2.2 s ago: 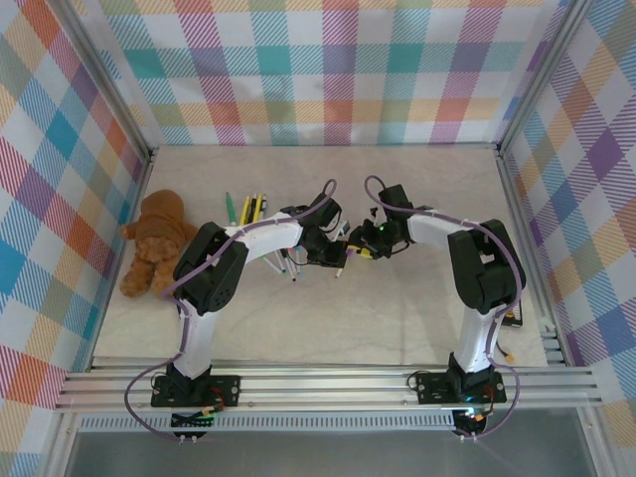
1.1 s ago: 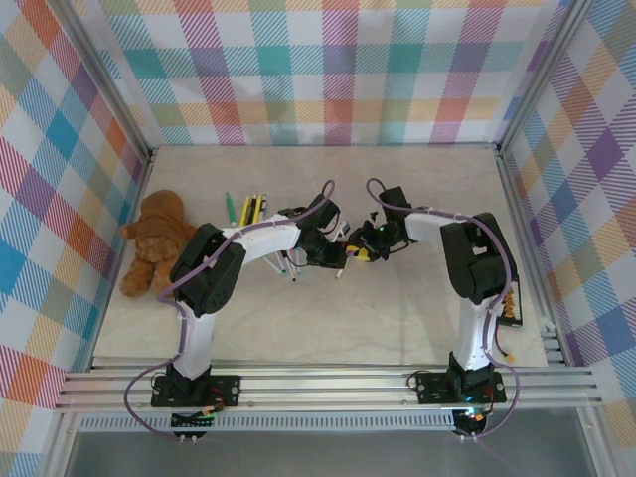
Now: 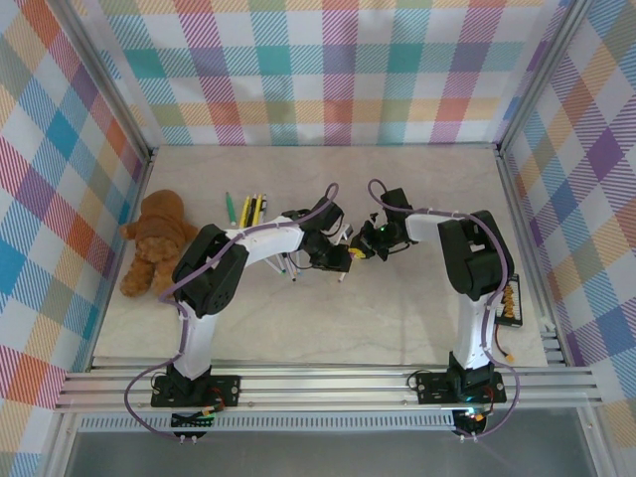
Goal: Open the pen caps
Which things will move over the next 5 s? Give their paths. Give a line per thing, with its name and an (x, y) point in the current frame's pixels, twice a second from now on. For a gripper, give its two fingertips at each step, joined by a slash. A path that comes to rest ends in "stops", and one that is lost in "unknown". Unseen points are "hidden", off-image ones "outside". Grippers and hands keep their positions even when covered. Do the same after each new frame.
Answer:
white pen with purple tip: (346, 268) (346, 269) (347, 268) (346, 269) (350, 245) (354, 225) (352, 229) (348, 240) (341, 249) (338, 251) (329, 263)
purple pen cap: (352, 255) (352, 255) (353, 255) (352, 256) (356, 234) (362, 213) (360, 216) (354, 229) (347, 238) (345, 240) (369, 217)
robot's left gripper: (345, 271)/(348, 271) (347, 273)/(348, 274) (347, 273)/(348, 273) (347, 272)/(347, 272) (343, 266)/(344, 266) (329, 300)/(331, 301) (336, 263)/(349, 266) (335, 264)/(347, 266) (330, 259)/(342, 262) (342, 262)/(343, 262) (328, 295)/(330, 296)
robot's right gripper: (348, 251)/(349, 252) (348, 251)/(349, 252) (344, 249)/(349, 253) (347, 251)/(348, 252) (346, 243)/(347, 244) (372, 186)/(373, 187) (357, 217)/(358, 218) (347, 226)/(348, 227) (346, 231)/(347, 232) (340, 237)/(341, 238) (373, 207)/(374, 209)

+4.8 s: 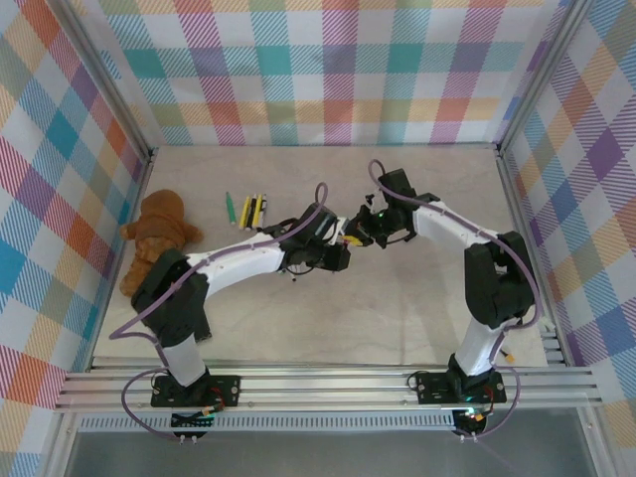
white pen with purple tip: (338, 253) (320, 266) (319, 238) (309, 229) (288, 215) (265, 213) (264, 214) hidden hidden (264, 215) (264, 215)
purple pen cap: (346, 242) (394, 194) (399, 207) (405, 219) (408, 225) (405, 229) (400, 229) stops
white pen with pink tip: hidden hidden (292, 236) (292, 236) (292, 236) (292, 236) (292, 236) (292, 236) (293, 236) (309, 228) (331, 234)
pink pen cap: hidden (293, 222) hidden hidden hidden (293, 222) (293, 222) hidden hidden hidden (341, 225)
robot's left gripper: (345, 264)/(347, 264) (324, 279)/(326, 279) (322, 248)/(325, 249) (313, 240)/(315, 240) (288, 221)/(290, 221) (265, 210)/(270, 210) (261, 215)/(268, 215) (286, 228)/(296, 228) (293, 232)/(296, 232) (306, 225)/(306, 225) (336, 230)/(337, 230)
robot's right gripper: (347, 235)/(348, 236) (389, 180)/(390, 181) (400, 203)/(401, 204) (406, 214)/(407, 215) (406, 223)/(411, 225) (402, 222)/(410, 225) (394, 216)/(403, 219) (392, 222)/(401, 225) (391, 222)/(399, 225) (372, 218)/(379, 222) (346, 222)/(355, 230)

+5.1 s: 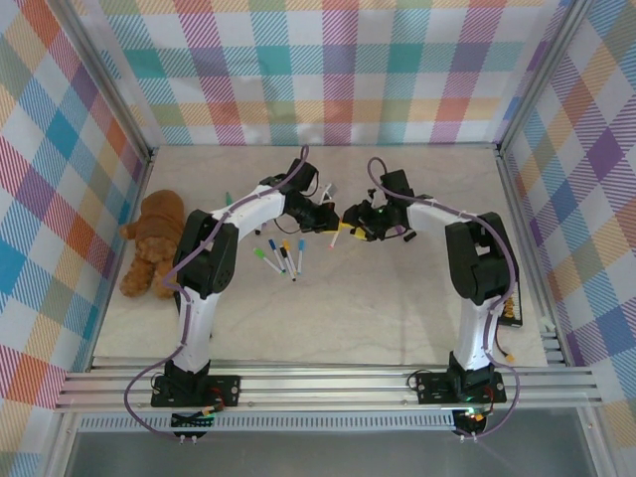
white pen with pink tip: (336, 236) (336, 238) (341, 240) (342, 241) (340, 243) (328, 240) (306, 230) (282, 218) (272, 221) (269, 224) hidden
pink pen cap: (341, 225) (341, 226) (347, 228) (348, 229) (346, 230) (373, 210) (392, 207) (392, 226) (397, 233) (399, 237) hidden
robot's left gripper: (340, 231)/(340, 231) (340, 231)/(340, 231) (346, 238)/(346, 238) (345, 237)/(345, 237) (346, 249)/(348, 249) (333, 269)/(335, 270) (301, 226)/(304, 226) (277, 223)/(279, 224) (265, 217)/(276, 218) (265, 203)/(278, 204) (272, 232)/(286, 233)
robot's right gripper: (343, 224)/(351, 231) (341, 224)/(349, 232) (341, 219)/(348, 228) (345, 224)/(345, 225) (343, 225)/(343, 226) (391, 193)/(392, 194) (383, 203)/(384, 203) (392, 222)/(393, 222) (396, 226)/(400, 227) (396, 223)/(406, 225) (383, 224)/(395, 226)

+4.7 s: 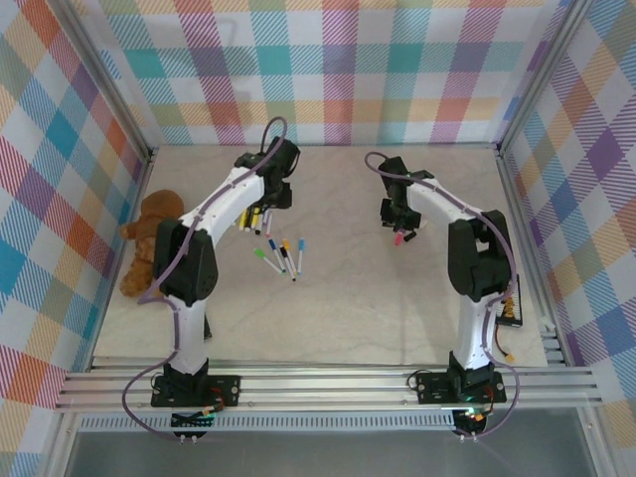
white pen with light blue tip: (300, 259) (300, 259) (300, 259) (302, 260) (314, 261) (332, 259) stops
light blue pen cap: (301, 244) hidden hidden hidden hidden (342, 243) stops
robot's left gripper: (266, 202)/(280, 203) (279, 237)/(293, 237) (297, 251)/(309, 252) (297, 257)/(307, 258) (303, 258)/(304, 258) (335, 258)/(335, 258) (339, 258)/(339, 258) (339, 258)/(339, 258) (340, 261)/(341, 261) (338, 263)/(338, 263) (338, 268)/(338, 268)
robot's right gripper: (391, 224)/(403, 226) (382, 231)/(394, 234) (380, 236)/(391, 238) (378, 235)/(388, 237) (377, 235)/(386, 238) (351, 245)/(363, 251) (346, 245)/(357, 254) (349, 236)/(360, 245) (340, 241)/(351, 250) (338, 247)/(340, 249) (335, 245)/(337, 247)

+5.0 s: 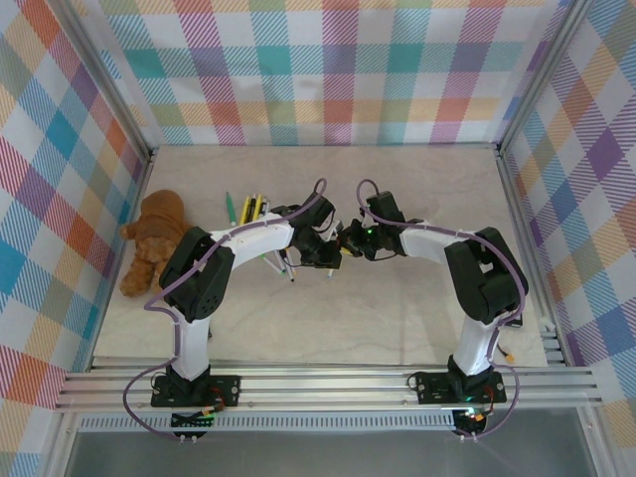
white pen with light blue tip: (334, 261) (317, 300) (302, 255) (288, 218) (277, 216) (274, 218) hidden hidden (274, 218) stops
light blue pen cap: (340, 247) (395, 204) (388, 220) (384, 235) (384, 239) (385, 237) hidden hidden hidden hidden hidden
white pen with orange tip: (291, 259) hidden hidden (291, 259) (291, 259) (291, 259) (291, 259) (291, 259) (292, 260) (297, 260) (321, 262)
orange pen cap: hidden hidden hidden (286, 244) (286, 244) (286, 244) (286, 244) hidden hidden hidden (346, 251)
robot's left gripper: (338, 268)/(338, 268) (325, 304)/(326, 304) (308, 222)/(309, 222) (286, 221)/(287, 221) (271, 218)/(275, 219) (269, 218)/(275, 218) (281, 225)/(290, 226) (280, 256)/(291, 255) (287, 256)/(297, 255) (294, 256)/(297, 256) (325, 259)/(325, 259)
robot's right gripper: (335, 245)/(337, 247) (393, 200)/(394, 202) (383, 212)/(385, 214) (384, 231)/(387, 232) (380, 237)/(390, 239) (376, 232)/(387, 234) (372, 240)/(384, 243) (370, 247)/(382, 249) (370, 247)/(381, 249) (369, 249)/(379, 251) (357, 244)/(368, 248)

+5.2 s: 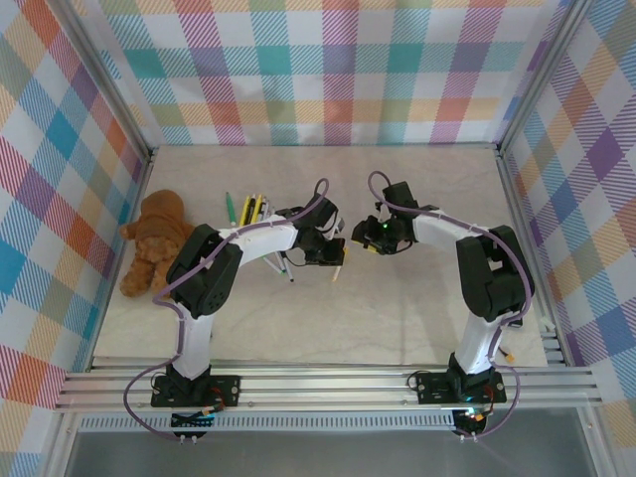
white pen with orange tip: (340, 266) (345, 267) (346, 265) (345, 267) (345, 269) (346, 268) (333, 257) (309, 241) (289, 225) (285, 221) (285, 221)
orange pen cap: (346, 251) (351, 253) (352, 251) (351, 254) (351, 255) (352, 253) (368, 226) (381, 217) (381, 229) stops
robot's left gripper: (341, 264)/(341, 264) (347, 265)/(347, 265) (348, 263)/(348, 263) (346, 263)/(348, 263) (344, 267)/(350, 267) (347, 270)/(348, 270) (331, 301)/(331, 301) (312, 227)/(313, 227) (285, 226)/(286, 226) (280, 216)/(287, 216) (269, 219)/(277, 219)
robot's right gripper: (353, 240)/(364, 246) (349, 240)/(359, 246) (347, 245)/(357, 252) (347, 250)/(348, 250) (346, 251)/(347, 252) (347, 253)/(348, 253) (385, 192)/(385, 193) (381, 214)/(382, 215) (382, 225)/(383, 225) (382, 223)/(392, 226) (370, 219)/(382, 222)

